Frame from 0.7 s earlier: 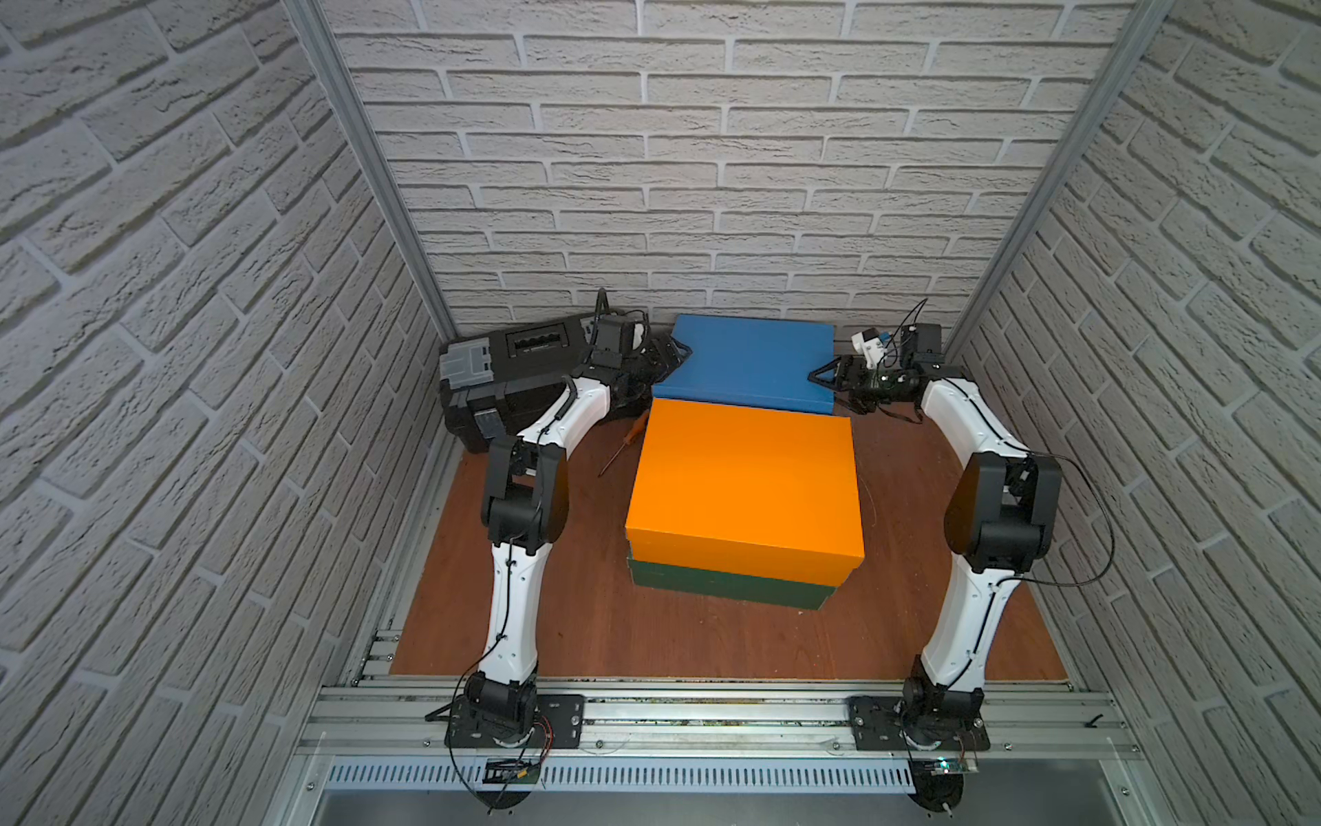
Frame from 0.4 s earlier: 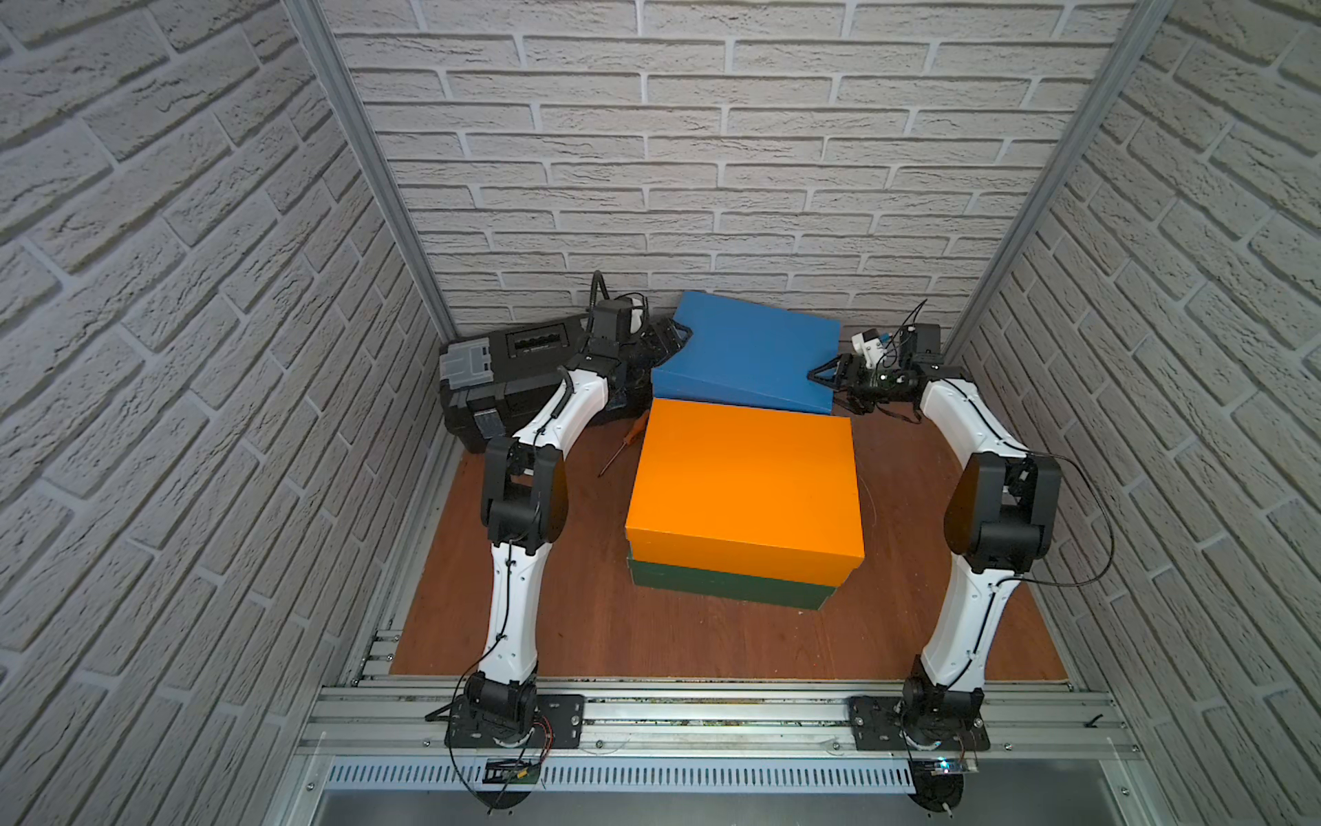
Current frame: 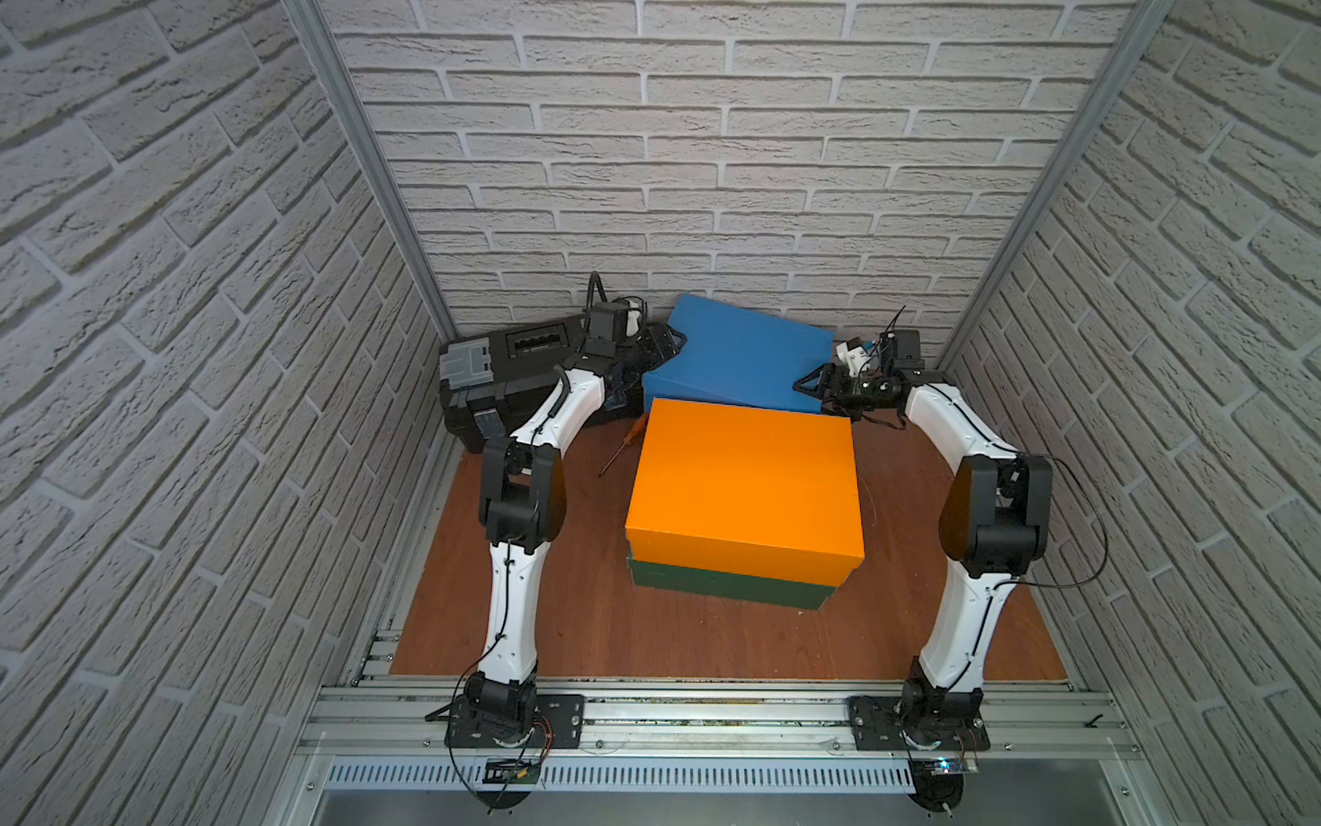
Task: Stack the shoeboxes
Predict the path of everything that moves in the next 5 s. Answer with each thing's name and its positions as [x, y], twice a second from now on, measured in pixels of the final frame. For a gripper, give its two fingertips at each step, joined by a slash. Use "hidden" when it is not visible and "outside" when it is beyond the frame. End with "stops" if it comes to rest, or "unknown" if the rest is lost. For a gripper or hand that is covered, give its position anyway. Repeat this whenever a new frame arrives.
blue shoebox: [739, 361] [735, 353] [734, 340] [744, 321] [762, 314] [763, 385] [763, 431] [762, 436] [756, 432] [757, 446] [759, 453]
robot's left gripper: [663, 357]/[690, 338] [654, 357]/[682, 339] [652, 338]/[680, 320] [646, 309]/[677, 292] [656, 306]/[692, 292] [658, 373]/[697, 358] [646, 421]/[687, 401] [613, 402]/[653, 380] [639, 387]/[675, 372] [647, 404]/[680, 394] [643, 414]/[677, 403]
robot's right gripper: [794, 385]/[812, 403] [785, 385]/[807, 401] [789, 361]/[815, 375] [801, 331]/[828, 343] [829, 346]/[859, 360] [853, 410]/[881, 426] [837, 442]/[874, 464] [852, 430]/[895, 451] [837, 404]/[869, 423] [847, 420]/[874, 437] [844, 424]/[871, 441]

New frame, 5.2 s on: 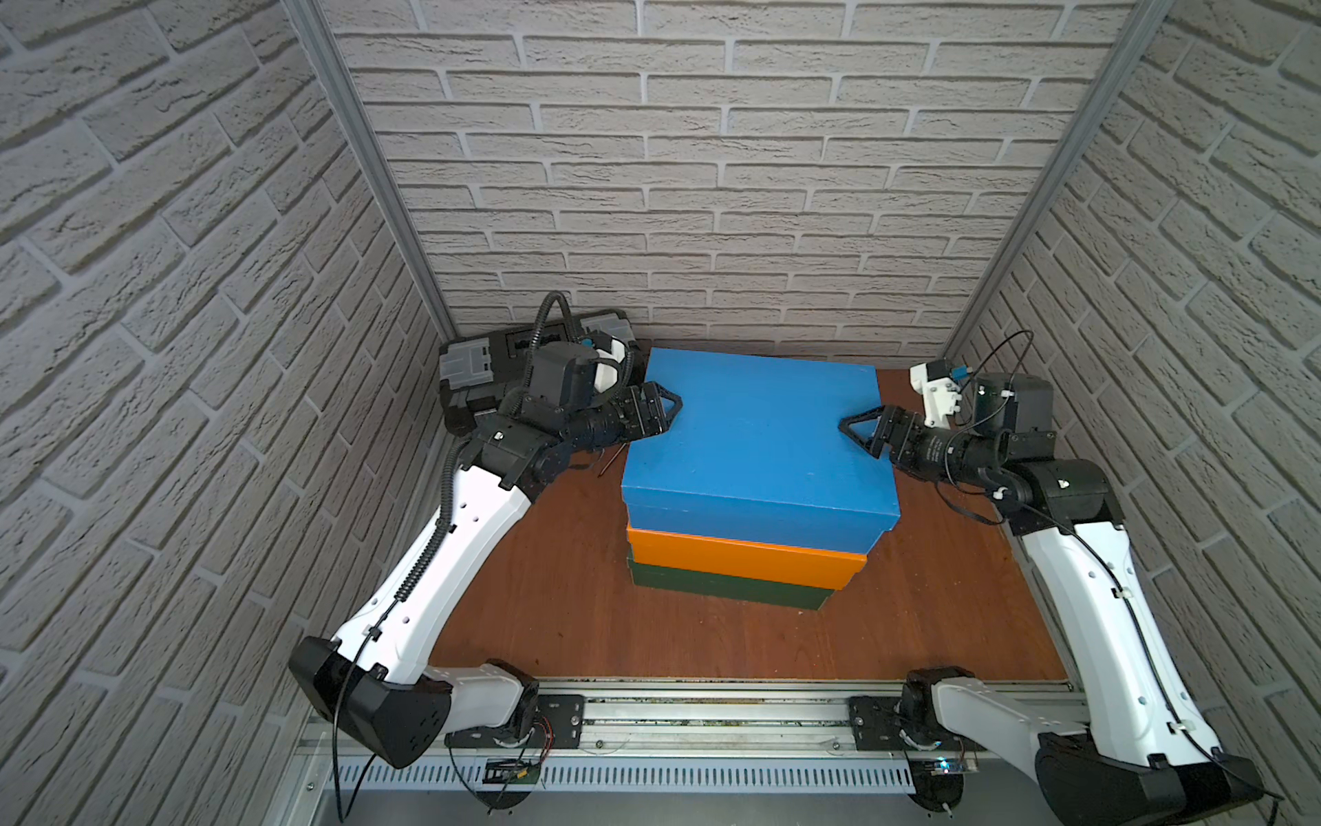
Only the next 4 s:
robot's left gripper: [641, 415]/[680, 403] [586, 400]/[628, 381] [580, 478]/[607, 459] [609, 487]/[636, 470] [617, 483]/[644, 468] [600, 477]/[631, 459] [534, 468]/[581, 455] [494, 510]/[544, 501] [493, 492]/[542, 484]
robot's right gripper: [842, 424]/[872, 442] [882, 406]/[919, 432] [892, 487]/[906, 503] [852, 518]/[863, 531] [847, 516]/[858, 528] [848, 515]/[861, 528] [869, 488]/[914, 513] [862, 512]/[911, 524] [843, 487]/[891, 490]

